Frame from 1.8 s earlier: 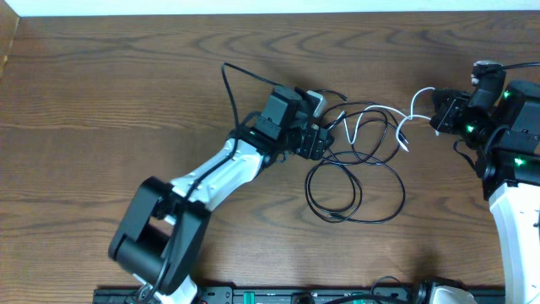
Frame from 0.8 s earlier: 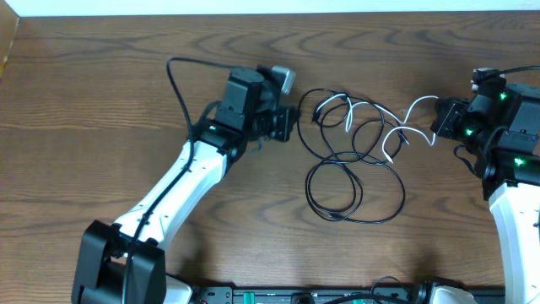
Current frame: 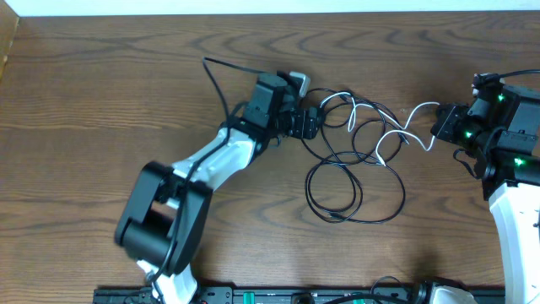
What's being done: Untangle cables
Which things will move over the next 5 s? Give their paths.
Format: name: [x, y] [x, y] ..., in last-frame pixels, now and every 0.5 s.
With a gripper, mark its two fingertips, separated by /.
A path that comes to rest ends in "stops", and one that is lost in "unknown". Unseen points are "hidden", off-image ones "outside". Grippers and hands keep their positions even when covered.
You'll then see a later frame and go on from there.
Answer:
white cable: [386, 124] [386, 124] [386, 123] [386, 122] [390, 128] [405, 131] [467, 151] [503, 162] [486, 157] [490, 162] [494, 163]
long black cable: [354, 169] [354, 169] [354, 169] [354, 169] [355, 171] [346, 171] [337, 169] [334, 170] [334, 170] [334, 170] [338, 167]
short black cable: [341, 123] [341, 123] [341, 123] [341, 123] [337, 127] [300, 124] [272, 123] [264, 128] [260, 131] stops
robot's left gripper: [300, 110]/[325, 117] [310, 86]/[337, 93] [318, 104]/[339, 111] [316, 107]/[333, 112] [324, 116]/[325, 116] [262, 109]/[264, 109] [218, 95]/[219, 95] [219, 119]/[220, 119] [211, 117]/[212, 117] stops
robot's right gripper: [439, 108]/[439, 108] [438, 108]/[438, 108] [438, 108]/[438, 108] [438, 108]/[438, 108] [439, 110]/[439, 110] [517, 129]/[517, 129] outside outside [473, 85]/[490, 91] [339, 154]/[357, 151] [330, 182]/[330, 182]

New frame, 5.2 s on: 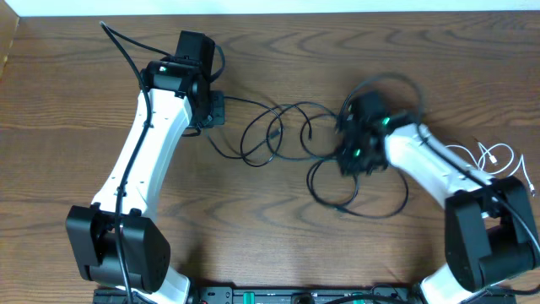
white cable: [494, 163] [487, 165] [494, 177] [499, 182] [499, 182] [499, 182] [499, 182] [499, 182] [499, 182] [499, 184] [498, 187]
long black cable: [340, 165] [403, 108] [470, 107] [462, 117] [462, 119] [462, 119] [462, 119] [462, 119] [468, 119] stops
short black cable: [258, 132] [236, 129] [221, 135] [219, 135] [214, 133] [214, 133] [217, 125] [232, 83] [418, 38] [464, 66] [459, 65]
robot's left gripper: [201, 119]/[203, 119] [166, 121]/[168, 121] [175, 122]/[176, 122] [178, 128]/[180, 128] [127, 140]/[147, 130] [103, 153]/[129, 134] [103, 153]/[129, 134] [104, 151]/[130, 132] [127, 132]/[158, 118] [140, 123]/[174, 113] [146, 155]/[192, 151]
robot's right gripper: [348, 160]/[348, 160] [522, 25]/[522, 25] outside [510, 46]/outside [334, 71]/[363, 58] [218, 125]/[234, 94] [201, 139]/[211, 122] [277, 64]/[277, 64] [491, 23]/[491, 23] outside [477, 90]/[526, 102]

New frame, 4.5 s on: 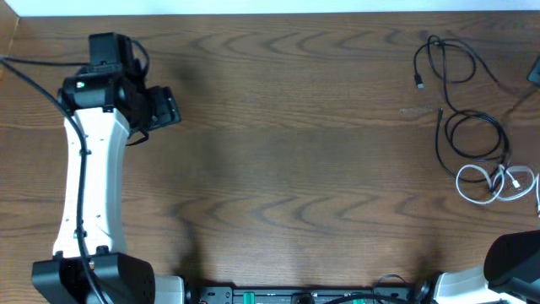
robot's left gripper: [140, 123]/[174, 113] [146, 155]/[192, 151] [133, 168]/[181, 160] [125, 196]/[175, 185] [125, 196]/[175, 185] [125, 196]/[175, 185] [125, 196]/[175, 185] [125, 196]/[175, 185] [125, 196]/[175, 185] [125, 198]/[175, 188] [117, 196]/[167, 184]
robot's right gripper: outside [477, 90]/[526, 102] [461, 135]/[516, 140] [434, 197]/[485, 204] [436, 163]/[491, 162] [404, 155]/[461, 139] [397, 166]/[450, 155] [390, 175]/[437, 164] stops

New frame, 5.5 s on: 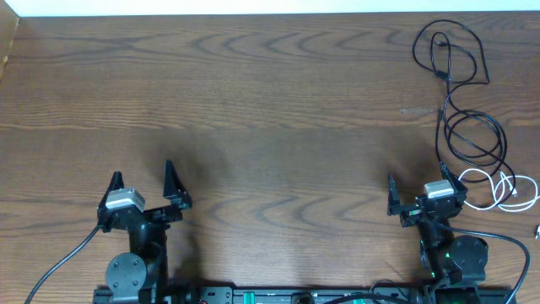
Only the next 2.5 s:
robot's left gripper: [121, 172]/[169, 162] [135, 171]/[180, 163] [146, 175]/[189, 170] stops

